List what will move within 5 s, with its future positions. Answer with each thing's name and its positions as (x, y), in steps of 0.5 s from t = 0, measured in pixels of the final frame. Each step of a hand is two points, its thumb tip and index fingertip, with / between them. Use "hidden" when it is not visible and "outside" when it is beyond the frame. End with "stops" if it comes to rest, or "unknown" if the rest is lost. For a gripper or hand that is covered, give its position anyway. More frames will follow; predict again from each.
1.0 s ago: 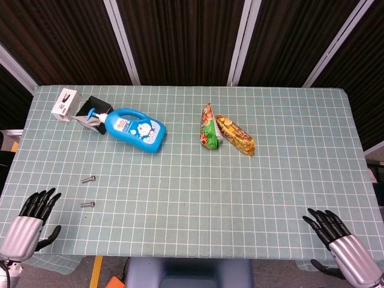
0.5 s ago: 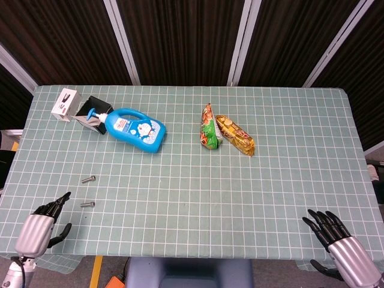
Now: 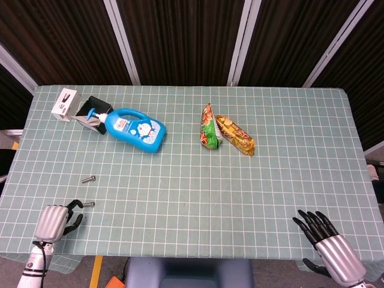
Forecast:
silver metal bolt: (88, 205) (88, 205) (88, 205) (89, 204) (92, 202) (96, 202) (100, 202) (102, 202) stops
left robot hand: (82, 215)/(82, 206) (83, 209)/(83, 202) (82, 207)/(82, 202) (83, 207)/(83, 203) (86, 205)/(85, 201) (91, 204)/(90, 200) (94, 204)/(94, 200) (97, 204)/(97, 199) (98, 202)/(99, 196) (95, 198)/(97, 188) (83, 190)/(84, 179)

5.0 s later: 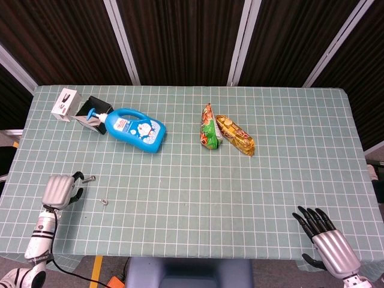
silver metal bolt: (89, 179) (89, 179) (89, 179) (89, 179) (90, 179) (93, 177) (96, 177) (99, 179) (102, 181) stops
left robot hand: (82, 189)/(83, 178) (85, 186)/(84, 178) (85, 185)/(85, 176) (85, 184)/(84, 177) (85, 183)/(85, 178) (87, 180)/(87, 176) (90, 179)/(90, 175) (94, 180)/(94, 176) (98, 182)/(98, 178) (101, 183)/(101, 178) (100, 182)/(102, 172)

